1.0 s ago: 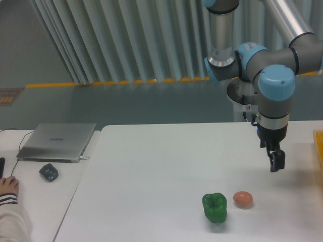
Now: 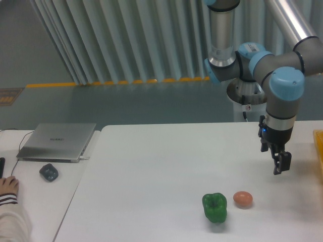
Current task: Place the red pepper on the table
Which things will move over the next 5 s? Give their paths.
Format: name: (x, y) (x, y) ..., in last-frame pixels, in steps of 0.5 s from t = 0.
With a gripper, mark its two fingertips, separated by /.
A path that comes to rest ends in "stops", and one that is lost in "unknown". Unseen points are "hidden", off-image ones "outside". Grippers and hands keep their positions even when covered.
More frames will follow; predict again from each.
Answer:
gripper: (278, 172)/(266, 151) (303, 171)/(285, 152) outside/(311, 157) outside outside outside outside outside outside outside outside

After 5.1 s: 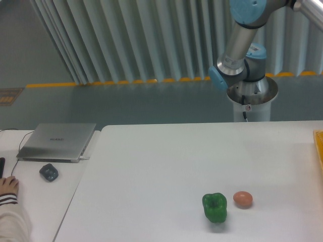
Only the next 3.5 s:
red pepper: hidden hidden hidden hidden (276, 168) (274, 174) (277, 179) (277, 179)
gripper: outside outside outside (289, 169)/(279, 159) (278, 173)/(269, 165) (281, 178)/(266, 162) stops

